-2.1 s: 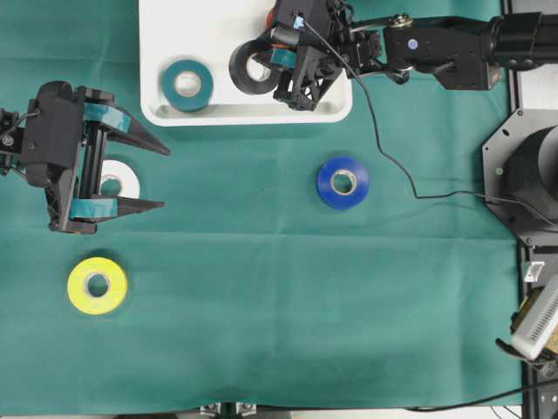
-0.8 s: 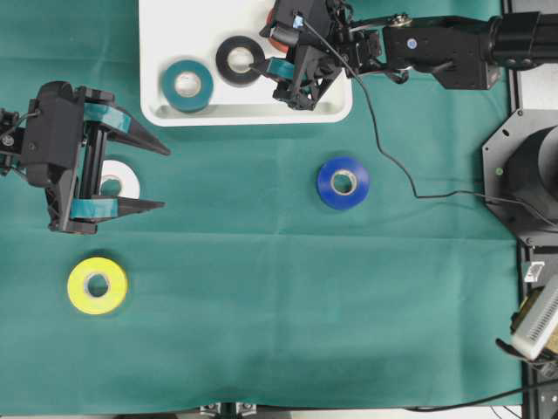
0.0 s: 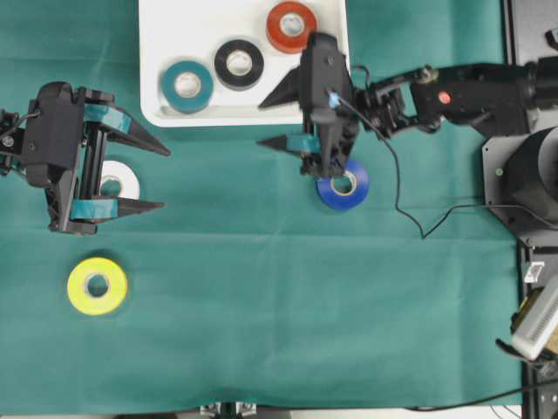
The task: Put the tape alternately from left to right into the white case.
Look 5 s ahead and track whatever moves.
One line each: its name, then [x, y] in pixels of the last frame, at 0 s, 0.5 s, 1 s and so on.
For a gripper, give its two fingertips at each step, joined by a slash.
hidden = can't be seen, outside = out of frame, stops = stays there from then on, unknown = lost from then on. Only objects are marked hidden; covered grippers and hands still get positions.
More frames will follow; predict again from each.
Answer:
yellow tape roll: [97, 285] [97, 285] [97, 285] [97, 285] [97, 285] [97, 285] [97, 285] [97, 285] [100, 280] [100, 285] [110, 251]
robot's left gripper: [169, 148]/[161, 210] [169, 148]/[161, 210] [167, 149]/[160, 210] [147, 170]/[140, 228] [104, 207]/[102, 261] [96, 233]/[98, 285] [95, 239]/[99, 289] [97, 240]/[101, 289] [102, 262]/[102, 266] [103, 265]/[103, 270] [99, 265]/[99, 270]
robot's right gripper: [260, 142]/[265, 98] [278, 201]/[274, 154] [291, 228]/[283, 181] stops

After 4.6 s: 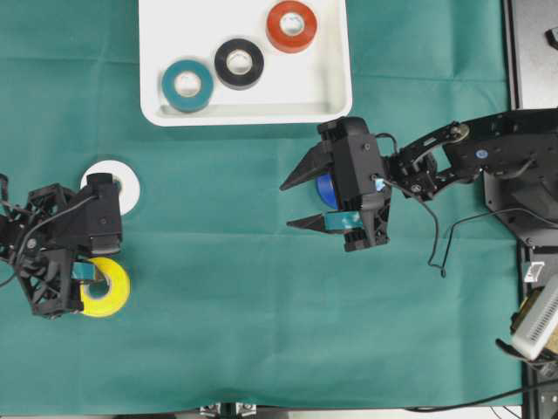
yellow tape roll: [100, 286] [112, 244] [124, 202] [137, 149] [158, 90] [178, 31] [184, 22] [185, 27] [186, 32] stops
robot's left gripper: [103, 266]/[104, 270] [101, 261]/[101, 265] [120, 202]/[121, 206] [131, 130]/[132, 134] [154, 58]/[156, 62] [175, 3]/[178, 7] outside outside/[183, 17] outside/[175, 16] [145, 13]/[168, 60] [133, 72]/[145, 125]

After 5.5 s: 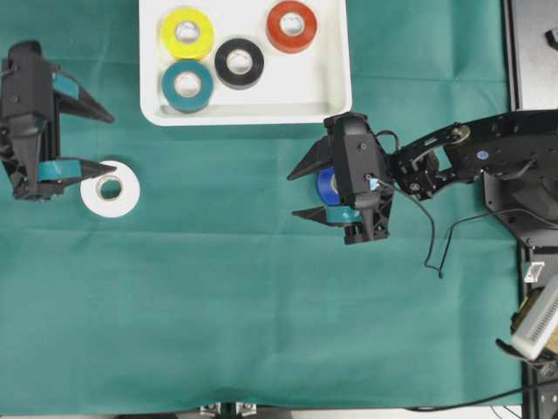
blue tape roll: [343, 182] [343, 182] [343, 182] [343, 182] [343, 182] [343, 182] [341, 182] [334, 179] [329, 161] [324, 113] [315, 63]
robot's left gripper: [114, 115]/[116, 170] [112, 127]/[111, 182] stops
robot's right gripper: [299, 219]/[294, 173] [298, 218]/[294, 172] [314, 209]/[313, 165] [348, 222]/[352, 180] [346, 222]/[351, 181] [340, 217]/[348, 177] [334, 211]/[339, 188] [331, 207]/[334, 190] [323, 199]/[327, 181] [319, 137]/[326, 119] [302, 87]/[311, 70]

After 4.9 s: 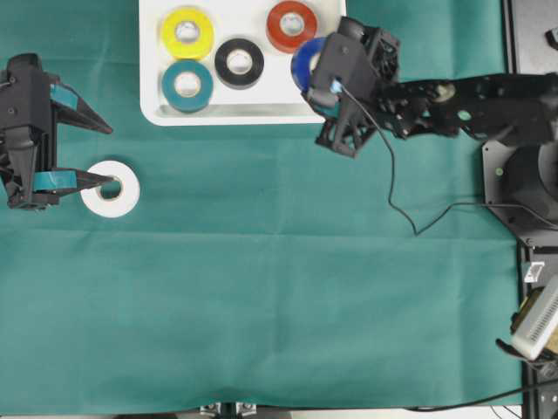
blue tape roll: [318, 65] [307, 67] [302, 71] [300, 79] stops
robot's left gripper: [111, 127]/[111, 182] [111, 127]/[111, 182] [110, 128]/[110, 183] [110, 128]/[110, 183] [110, 128]/[110, 183] [110, 128]/[110, 183] [110, 128]/[110, 183] [110, 128]/[110, 183] [93, 137]/[99, 187] [98, 142]/[104, 191] [104, 149]/[112, 196]
robot's right gripper: [306, 93]/[314, 76] [295, 87]/[303, 71] [290, 94]/[298, 78] [284, 107]/[303, 66] [279, 111]/[298, 69] [270, 133]/[284, 86] [266, 181]/[272, 131] [278, 211]/[279, 161] [279, 213]/[280, 163] stops

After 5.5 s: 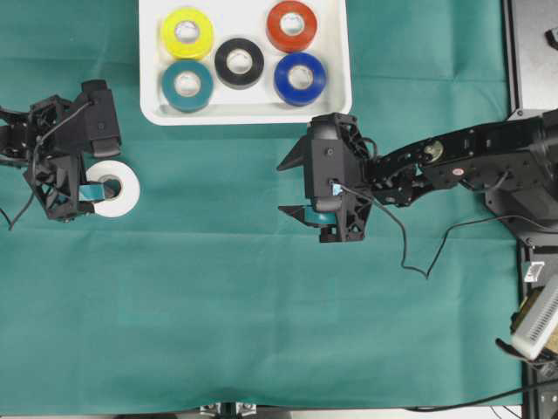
white tape roll: [110, 188] [108, 192] [112, 191] [126, 173] [142, 151] [170, 106] [201, 55] [216, 37] [232, 18] [237, 14] [237, 14]
robot's left gripper: [106, 151]/[115, 197] [109, 171]/[110, 176] [113, 171]/[114, 175] [106, 166]/[107, 170] [131, 145]/[132, 150] [161, 80]/[163, 83] [195, 27]/[197, 30] [227, 2]/[229, 6] outside outside/[242, 19] outside/[227, 46]

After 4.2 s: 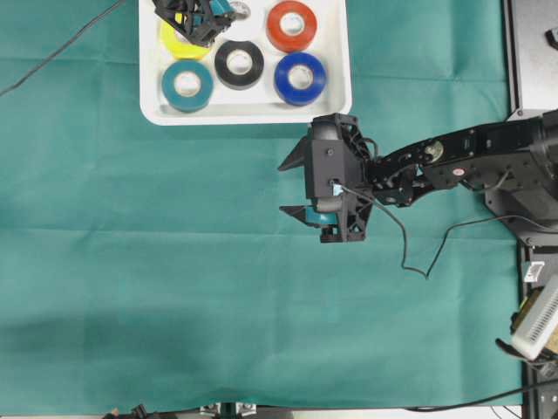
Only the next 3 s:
robot's left gripper: outside/[238, 11] outside/[240, 29] [191, 21]/[212, 71] [182, 88]/[191, 142] [161, 121]/[164, 177] [156, 125]/[157, 183] [148, 123]/[148, 181]
robot's right gripper: [284, 213]/[285, 164] [284, 213]/[285, 164] [284, 213]/[286, 163] [285, 209]/[287, 160] [285, 208]/[287, 159] [284, 207]/[286, 158] [284, 203]/[288, 153]

